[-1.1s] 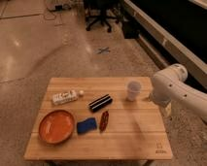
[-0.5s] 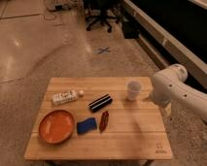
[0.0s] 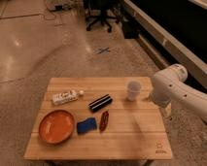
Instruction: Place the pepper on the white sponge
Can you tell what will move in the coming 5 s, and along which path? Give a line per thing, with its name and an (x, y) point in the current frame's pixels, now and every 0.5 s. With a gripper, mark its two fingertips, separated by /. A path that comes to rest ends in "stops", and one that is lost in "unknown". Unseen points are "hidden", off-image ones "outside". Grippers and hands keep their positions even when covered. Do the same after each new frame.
red pepper: (104, 121) (104, 121) (104, 121) (104, 121) (104, 121) (104, 121) (104, 121) (104, 121) (104, 121) (103, 122) (98, 126)
robot's right gripper: (165, 115)/(144, 101) (165, 115)/(144, 101) (165, 115)/(144, 101) (160, 115)/(138, 103) (137, 117)/(115, 108) (120, 122)/(99, 115) (115, 122)/(94, 116) (115, 122)/(97, 116) (109, 120)/(102, 118) (104, 120)/(103, 120) (98, 123)/(97, 123)

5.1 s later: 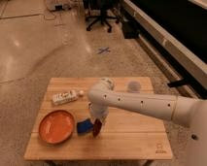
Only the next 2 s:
red pepper: (97, 126) (90, 126) (87, 125) stops
robot's right gripper: (97, 123)/(96, 123) (89, 122)/(88, 122) (90, 121)/(83, 120) (97, 122)/(77, 120) (97, 122)/(75, 120)

